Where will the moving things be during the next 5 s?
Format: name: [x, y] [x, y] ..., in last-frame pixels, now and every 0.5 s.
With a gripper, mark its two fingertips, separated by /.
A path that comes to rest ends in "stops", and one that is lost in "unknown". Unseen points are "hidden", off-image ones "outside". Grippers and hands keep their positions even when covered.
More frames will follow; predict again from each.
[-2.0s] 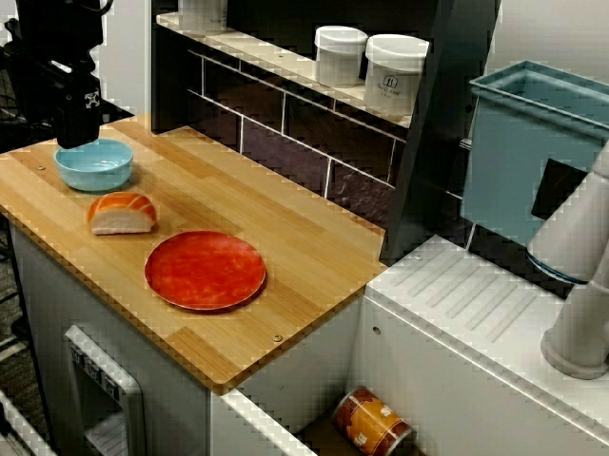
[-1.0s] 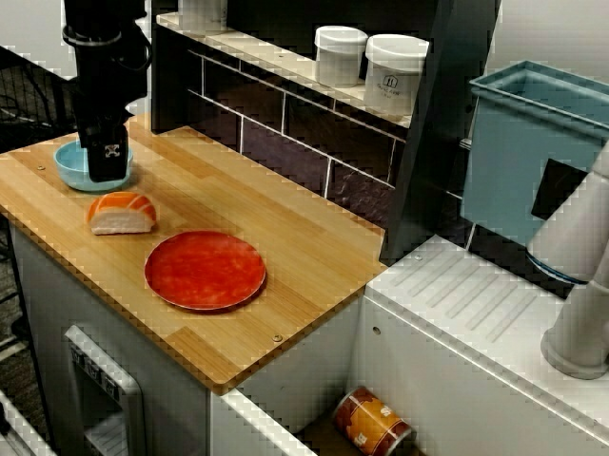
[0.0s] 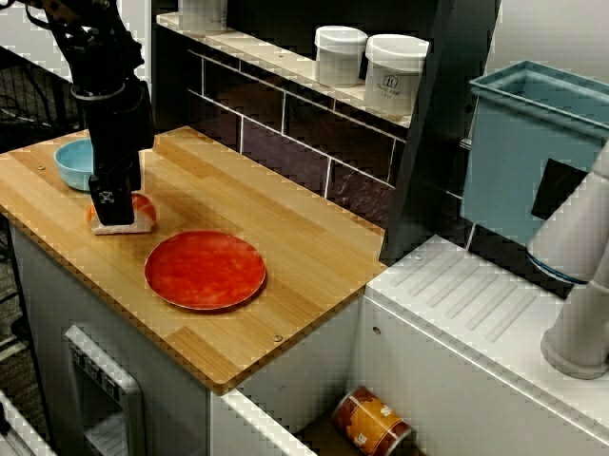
salmon sushi toy: [122, 213] [123, 214] [124, 215] [126, 213] [135, 201] [144, 189] [153, 177] [170, 210] [187, 244] [193, 257] [193, 257]
black robot gripper: [117, 223]/[124, 189] [119, 226]/[124, 196] [121, 229]/[124, 202] [125, 229]/[126, 205] [135, 218]/[135, 195] [145, 207]/[143, 184] [155, 197]/[151, 174] [169, 226]/[163, 196] [184, 254]/[174, 217] [177, 245]/[166, 208] [145, 195]/[130, 163]

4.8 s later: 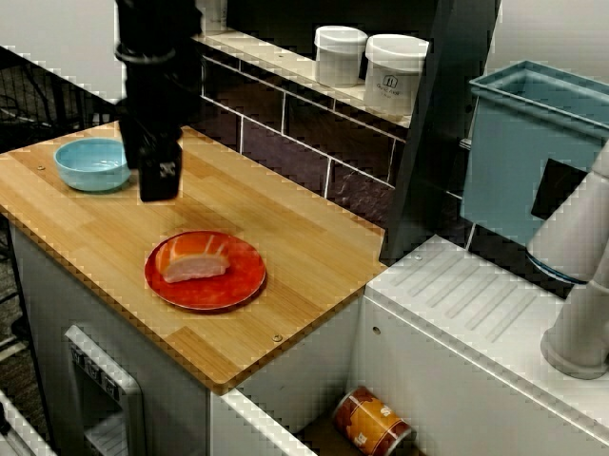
light blue bowl: [94, 164] [94, 164] [94, 164] [94, 164] [94, 165] [94, 165] [94, 165] [108, 147] [123, 129] [172, 112] [224, 160]
black robot gripper: [159, 199]/[145, 167] [123, 188]/[108, 158] [97, 181]/[85, 150] [85, 176]/[83, 146] [78, 175]/[80, 149] [82, 186]/[84, 166] [87, 197]/[88, 184] [107, 174]/[108, 164] [127, 152]/[127, 144] [171, 139]/[172, 131] [214, 189]/[217, 180]

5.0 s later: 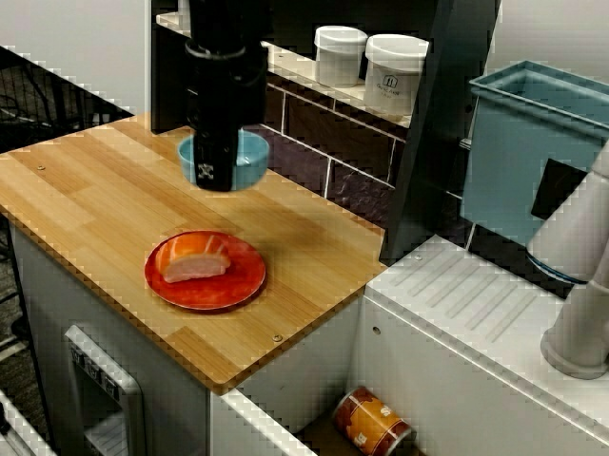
light blue bowl: [224, 160] [250, 180] [271, 198] [284, 212] [287, 221] [288, 221] [292, 237] [292, 245] stops
black robot gripper: [214, 189]/[217, 180] [236, 209]/[240, 201] [254, 226]/[259, 218] [267, 239]/[272, 231] [271, 249]/[276, 241] [273, 251]/[278, 243] [273, 262]/[279, 253] [258, 257]/[267, 240] [234, 241]/[247, 210] [203, 215]/[203, 180] [180, 234]/[169, 198]

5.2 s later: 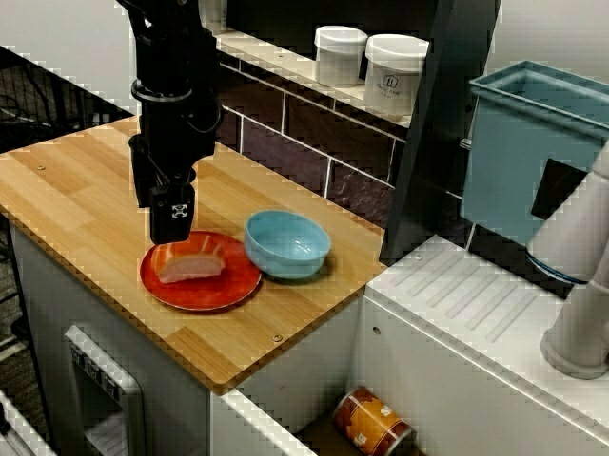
salmon sushi toy: [188, 258] [188, 258] [188, 258] [188, 258] [188, 257] [183, 252] [163, 235] [141, 223] [120, 211] [110, 185] [99, 160]
red plate: [201, 271] [201, 271] [201, 271] [201, 271] [200, 270] [193, 267] [168, 254] [147, 242] [126, 229] [122, 226] [118, 222]
black robot gripper: [170, 241]/[155, 205] [177, 255]/[159, 219] [181, 263]/[164, 226] [182, 271]/[167, 234] [183, 279]/[171, 244] [180, 278]/[168, 250] [160, 261]/[147, 233] [139, 249]/[126, 221] [118, 237]/[105, 210] [109, 210]/[95, 185] [100, 183]/[85, 160]

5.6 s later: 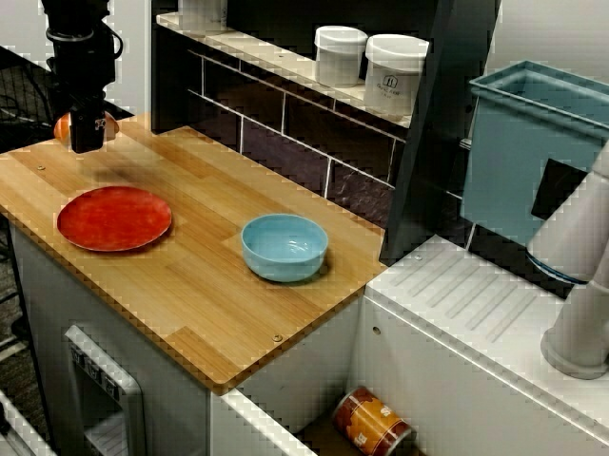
salmon sushi toy: [87, 129] [92, 146] [97, 155] stops
black robot gripper: [88, 150]/[73, 130] [95, 168]/[76, 148] [98, 180]/[74, 160] [97, 163]/[71, 145] [118, 156]/[90, 136] [174, 186]/[139, 157] [229, 207]/[189, 177] [267, 208]/[223, 183] [253, 229]/[211, 204] [251, 240]/[211, 217] [265, 213]/[222, 193]

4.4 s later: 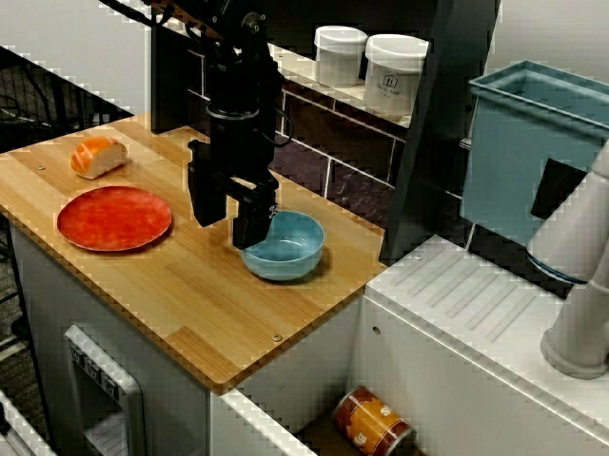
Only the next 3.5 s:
light blue bowl: [282, 245] [282, 245] [282, 245] [280, 245] [269, 243] [243, 220] [200, 163] [175, 140]
black robot gripper: [248, 245]/[209, 222] [262, 218]/[220, 198] [265, 222]/[225, 201] [257, 238]/[223, 218] [242, 238]/[227, 231] [220, 212]/[209, 205] [178, 158]/[167, 152] [155, 137]/[144, 131]

